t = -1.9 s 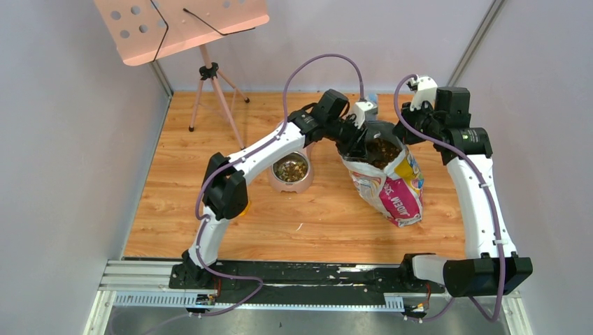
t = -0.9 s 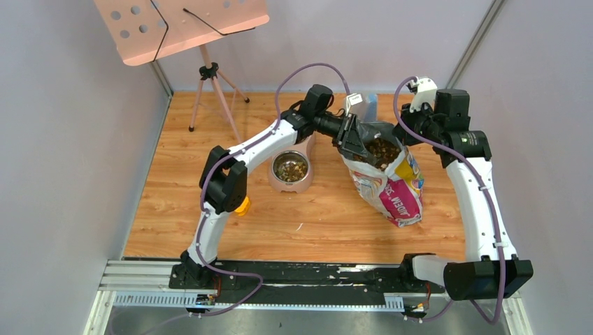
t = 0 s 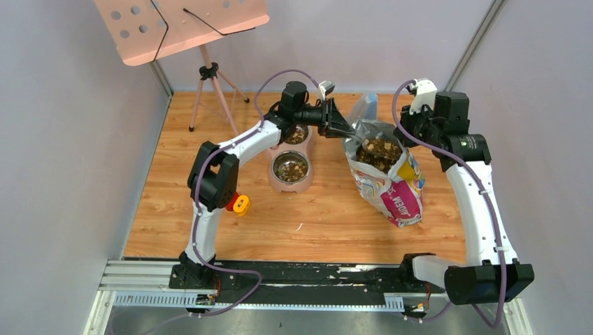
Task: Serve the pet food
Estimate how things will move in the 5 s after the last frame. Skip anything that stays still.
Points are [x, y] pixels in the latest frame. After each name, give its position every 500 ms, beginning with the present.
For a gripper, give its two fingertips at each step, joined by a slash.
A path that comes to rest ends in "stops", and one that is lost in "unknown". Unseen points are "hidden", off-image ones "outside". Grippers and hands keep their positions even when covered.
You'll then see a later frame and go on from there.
clear plastic scoop: [367, 143] [364, 140] [363, 144] [359, 140] [356, 144] [353, 141] [348, 136] [332, 135] [307, 137] [283, 147] [271, 155]
robot's left gripper: [352, 133]/[354, 131] [349, 130]/[351, 128] [348, 135]/[351, 135] [341, 127]/[343, 126] [332, 131]/[334, 128] [335, 129]/[336, 126] [326, 126]/[327, 123] [309, 120]/[310, 116] [283, 129]/[283, 125] [259, 142]/[259, 138] [247, 154]/[248, 150]

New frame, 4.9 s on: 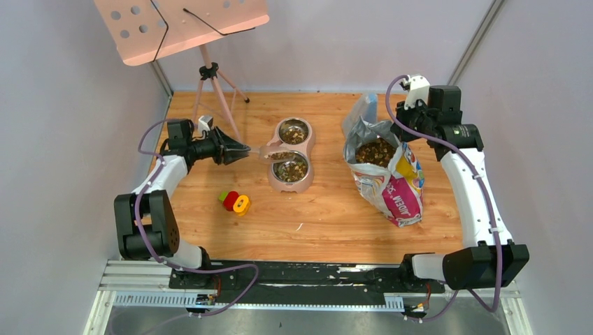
clear plastic scoop: [272, 154] [266, 159] [262, 162] [263, 163] [267, 165] [272, 161] [277, 171] [272, 204] [271, 215] [270, 222] [268, 220]
robot's left gripper: [248, 152]/[249, 148] [243, 156]/[245, 153] [241, 158]/[243, 155] [245, 158]/[247, 156] [252, 160]/[255, 158] [256, 155]/[260, 154] [258, 162]/[261, 163] [257, 194]/[260, 193] [257, 205]/[260, 203] [256, 207]/[260, 204] [252, 202]/[263, 197]

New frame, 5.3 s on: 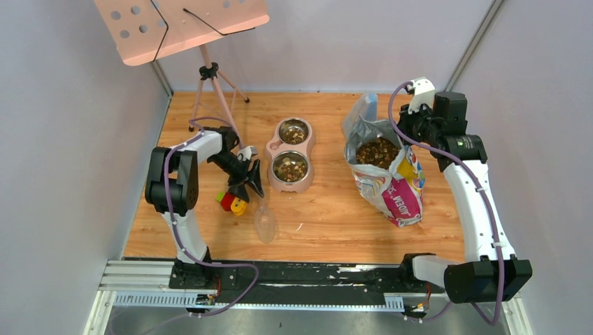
robot's left gripper: [250, 201]/[263, 196] [255, 197]/[268, 198] [310, 120]/[319, 130] [349, 119]/[357, 127] [349, 132]/[352, 134] [354, 139]/[354, 139] [365, 150]/[365, 150] [373, 123]/[373, 123] [368, 119]/[372, 137] [359, 127]/[359, 147] [325, 119]/[322, 142]
robot's right gripper: [396, 129]/[396, 129] [395, 129]/[396, 129] [396, 131]/[396, 131] [395, 132]/[396, 132] [395, 132]/[395, 132] [397, 130]/[398, 130] [402, 126]/[403, 125] [398, 115]/[399, 115] [404, 105]/[409, 103] [400, 132]/[412, 125] [395, 183]/[405, 172]

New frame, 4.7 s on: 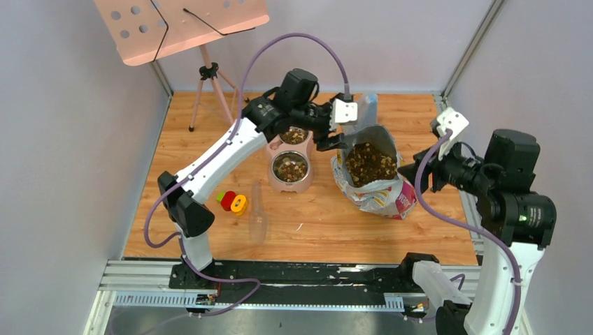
printed pet food bag: [373, 173] [373, 173] [373, 173] [373, 173] [373, 173] [373, 173] [382, 171] [357, 170] [353, 169] [358, 169] [363, 168]
robot's left gripper: [348, 123]/[347, 145] [331, 128]/[328, 148] [339, 133]/[336, 150] [341, 141]/[338, 153] [342, 139]/[340, 148] [345, 139]/[345, 139] [333, 129]/[333, 129] [322, 129]/[322, 129] [324, 132]/[324, 132] [324, 132]/[324, 132] [319, 131]/[319, 131]
robot's right gripper: [398, 166]/[411, 155] [396, 183]/[406, 170] [398, 191]/[406, 180] [392, 186]/[397, 177] [393, 182]/[395, 179] [399, 178]/[399, 177] [437, 150]/[438, 149] [440, 138]/[445, 134] [385, 175]/[397, 154] [382, 175]/[390, 159] [404, 159]/[404, 159]

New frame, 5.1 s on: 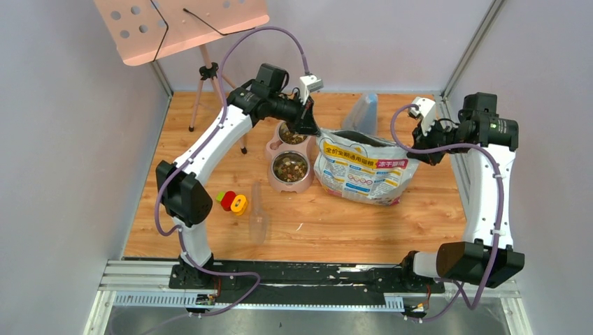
robot's left gripper: [319, 133]/[319, 133] [316, 133]/[319, 140] [338, 127]/[335, 147] [338, 137]/[336, 148] [338, 148]/[338, 148] [337, 148]/[337, 148] [331, 146]/[331, 146] [330, 143]/[330, 149] [342, 146]/[338, 160] [336, 152]/[334, 165] [334, 154]/[334, 154]
robot's right gripper: [409, 154]/[409, 154] [408, 153]/[409, 152] [408, 152]/[409, 151] [408, 153]/[409, 152] [389, 155]/[400, 135] [349, 156]/[354, 134] [345, 153]/[349, 132] [372, 161]/[379, 138] [382, 167]/[389, 144] [384, 172]/[387, 158] [391, 162]/[392, 161]

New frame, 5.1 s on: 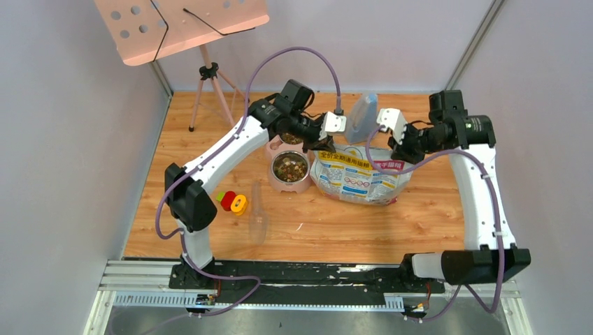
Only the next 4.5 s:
robot's left gripper: [334, 150]/[334, 150] [339, 141]/[339, 149] [354, 153]/[354, 153] [354, 153]/[354, 153] [357, 151]/[356, 155] [352, 157]/[350, 163] [347, 163]/[347, 163] [348, 157]/[348, 162] [352, 157]/[352, 157] [346, 159]/[346, 162]
robot's right gripper: [394, 157]/[394, 156] [395, 156]/[395, 155] [394, 157]/[396, 154] [370, 157]/[374, 145] [365, 156]/[365, 155] [363, 165]/[367, 153] [356, 170]/[359, 159] [355, 159]/[355, 159] stops

